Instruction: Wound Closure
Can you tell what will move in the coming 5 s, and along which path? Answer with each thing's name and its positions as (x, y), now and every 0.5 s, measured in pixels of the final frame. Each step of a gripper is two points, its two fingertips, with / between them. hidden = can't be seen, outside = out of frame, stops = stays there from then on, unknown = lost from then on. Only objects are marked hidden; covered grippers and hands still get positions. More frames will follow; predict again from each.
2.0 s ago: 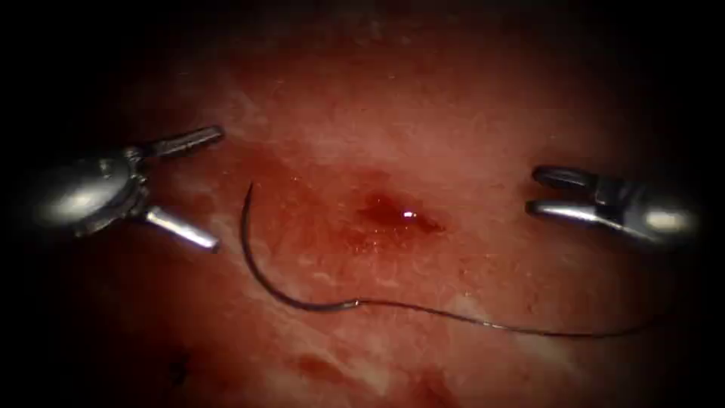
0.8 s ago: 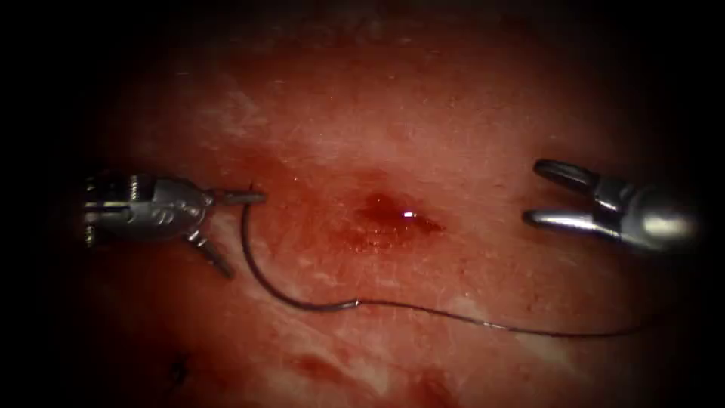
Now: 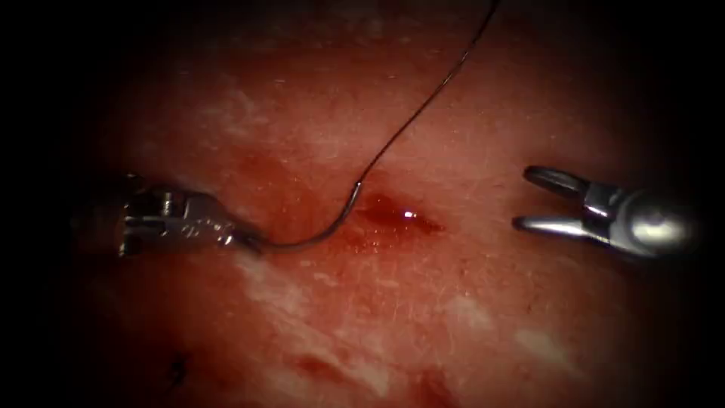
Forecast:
curved suture needle: (308, 229) (335, 209) (356, 210) (367, 219) (372, 222) (378, 218) (382, 213) (378, 219) (369, 231) (371, 228) (383, 213)
left gripper: (265, 240)/(262, 252) (296, 222)/(293, 236) (334, 219)/(331, 237) (358, 224)/(354, 243) (365, 213)/(362, 254) (367, 189)/(366, 269) (373, 178)/(373, 284) (378, 191)/(374, 276) (380, 225)/(379, 255) (383, 230)/(380, 251) (404, 215)/(403, 232)
right gripper: (524, 172)/(513, 223) (505, 169)/(483, 238) (470, 154)/(445, 215) (425, 169)/(410, 204) (409, 183)/(404, 207) (418, 184)/(417, 211) (418, 192)/(424, 219) (409, 211)/(414, 239) (406, 219)/(408, 254) (419, 167)/(413, 243) (449, 127)/(430, 216)

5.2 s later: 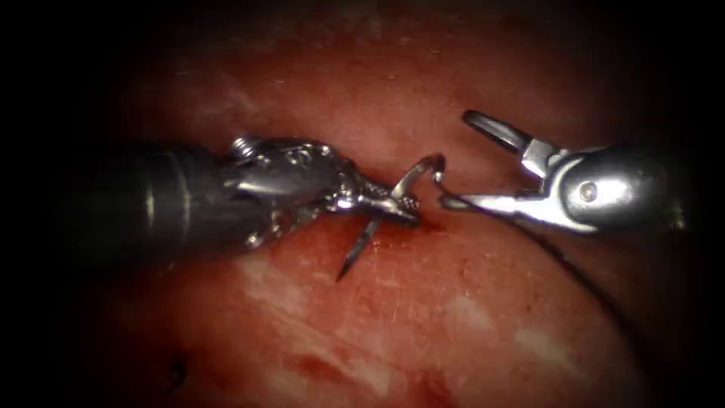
curved suture needle: (391, 204) (409, 216) (415, 222) (421, 211) (439, 179) (423, 165) (407, 150) (401, 145) (399, 151) (395, 173) (389, 206)
left gripper: (418, 204)/(418, 220) (434, 211)/(436, 228) (439, 211)/(442, 230) (409, 167)/(442, 262) (351, 145)/(389, 258) (367, 191)/(396, 289) (382, 238)/(404, 320) (385, 262)/(403, 337) (382, 267)/(398, 343) (380, 268)/(395, 345) (377, 270)/(392, 346)
right gripper: (464, 114)/(439, 202) (452, 113)/(425, 193) (431, 124)/(409, 181) (432, 139)/(421, 167) (444, 108)/(435, 131) (423, 97)/(415, 120) (402, 86)/(395, 109) (392, 87)/(388, 110) (389, 97)/(385, 119) (382, 121)/(379, 143) (375, 159)/(373, 180)

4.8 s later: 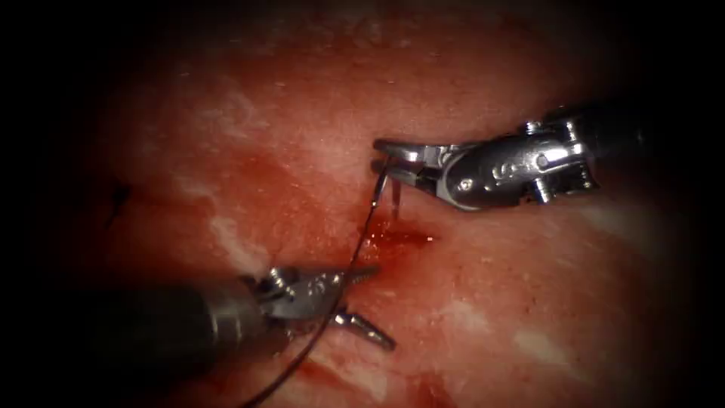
curved suture needle: (391, 194) (385, 224) (377, 245) (391, 251) (407, 232) (421, 208) (430, 194) (426, 171) (419, 145) (418, 128) (411, 133)
right gripper: (375, 144)/(373, 165) (376, 182)/(374, 202) (369, 205)/(367, 224) (383, 218)/(384, 237) (396, 197)/(396, 217) (407, 168)/(404, 189) (413, 151)/(409, 174) (410, 136)/(409, 158) (409, 112)/(409, 133) (411, 89)/(411, 110) (409, 82)/(408, 101)

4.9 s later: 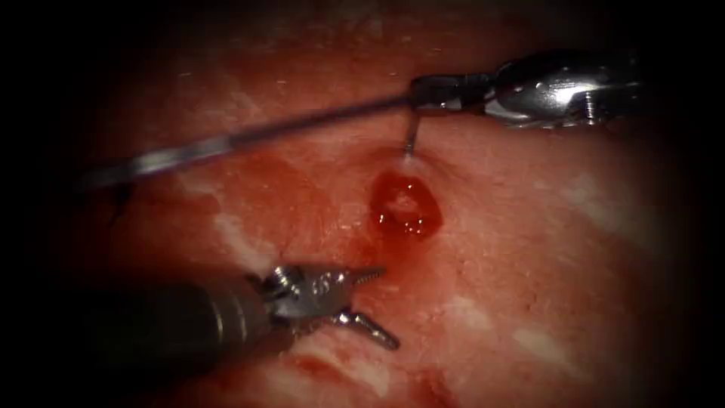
curved suture needle: (412, 133) (405, 133) (400, 141) (396, 153) (392, 165) (392, 216) (402, 248) (405, 216) (406, 207) (408, 212) (393, 208)
left gripper: (383, 271)/(398, 346) (384, 272)/(398, 346) (384, 272)/(398, 347) (383, 273)/(398, 349) (383, 274)/(397, 350) (380, 274)/(393, 350) (375, 267)/(386, 345) (396, 246)/(402, 334) (405, 233)/(413, 316) (420, 234)/(430, 297) (428, 249)/(430, 275)
right gripper: (412, 84)/(411, 103) (396, 76)/(394, 93) (386, 81)/(384, 97) (381, 95)/(377, 111) (375, 109)/(371, 124) (368, 160)/(361, 179) (373, 193)/(364, 224) (427, 142)/(420, 180) (445, 123)/(438, 162) (439, 124)/(431, 163) (436, 126)/(427, 165)

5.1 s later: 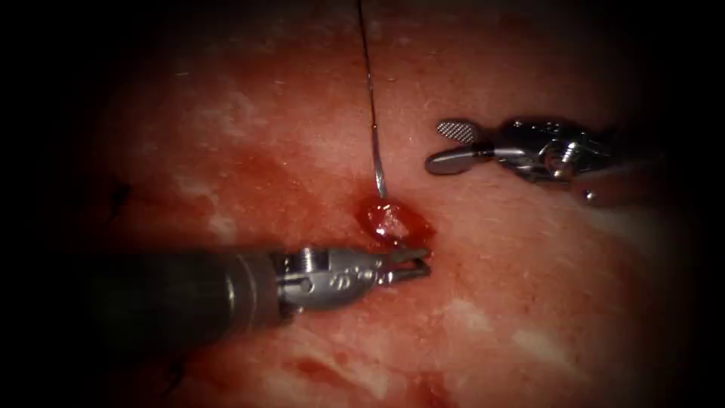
curved suture needle: (389, 206) (406, 278) (400, 225) (394, 172) (405, 182) (421, 207) (427, 218) (427, 222) (431, 220) (438, 212) (444, 204)
left gripper: (428, 253)/(429, 270) (451, 308)/(454, 329) (447, 265)/(451, 288) (443, 222)/(447, 247) (450, 238)/(453, 263) (461, 270)/(462, 292) (466, 283)/(466, 304) (467, 280)/(464, 323) (453, 271)/(450, 315) (429, 261)/(428, 286) (406, 250)/(406, 256)
right gripper: (436, 127)/(426, 165) (433, 137)/(421, 176) (447, 152)/(437, 191) (461, 166)/(453, 206) (446, 167)/(445, 204) (425, 164)/(431, 198) (404, 169)/(416, 197) (399, 179)/(407, 194) (407, 172)/(411, 183) (421, 154)/(423, 167) (435, 135)/(434, 151)

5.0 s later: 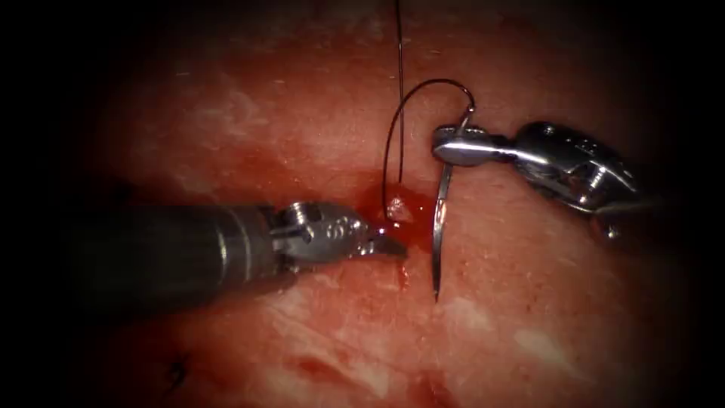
curved suture needle: (444, 204) (436, 206) (429, 194) (421, 183) (415, 181) (410, 186) (399, 197) (393, 207) (388, 215) (393, 208) (399, 199)
left gripper: (406, 250)/(406, 256) (390, 220)/(391, 226) (389, 224)/(391, 230) (388, 227)/(391, 234) (386, 233)/(389, 240) (383, 239)/(387, 248) (380, 242)/(384, 253) (373, 246)/(374, 260) (365, 245)/(366, 273) (371, 273)/(374, 308) (381, 294)/(384, 333)
right gripper: (435, 135)/(434, 151) (429, 134)/(427, 151) (425, 120)/(421, 138) (420, 106)/(415, 124) (413, 106)/(408, 124) (405, 114)/(401, 134) (391, 129)/(387, 148) (387, 141)/(382, 160) (381, 146)/(377, 166) (384, 145)/(381, 165) (391, 141)/(387, 162)

